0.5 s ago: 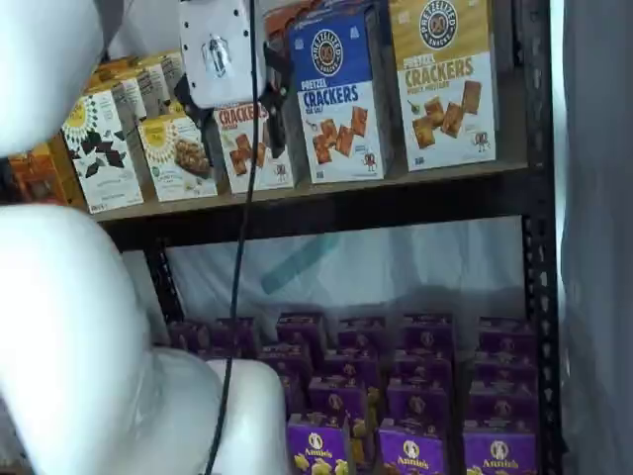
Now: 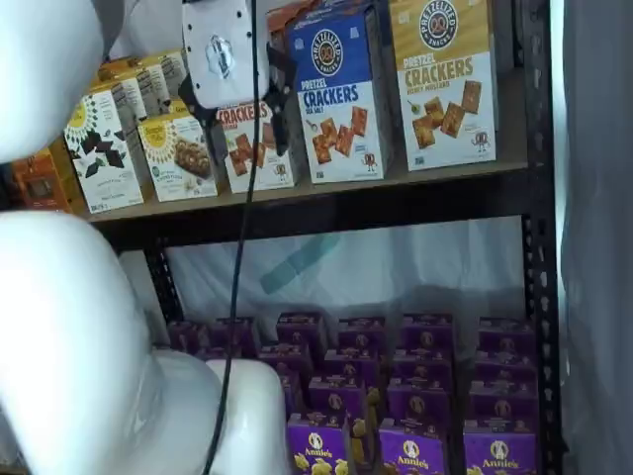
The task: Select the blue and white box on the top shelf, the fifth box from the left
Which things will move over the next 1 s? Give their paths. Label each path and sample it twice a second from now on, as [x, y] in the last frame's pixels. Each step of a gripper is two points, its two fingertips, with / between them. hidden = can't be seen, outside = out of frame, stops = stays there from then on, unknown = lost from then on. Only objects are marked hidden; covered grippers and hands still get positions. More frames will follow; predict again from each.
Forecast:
robot gripper: [219, 164]/[281, 155] [239, 133]/[299, 121] [252, 96]/[310, 82]

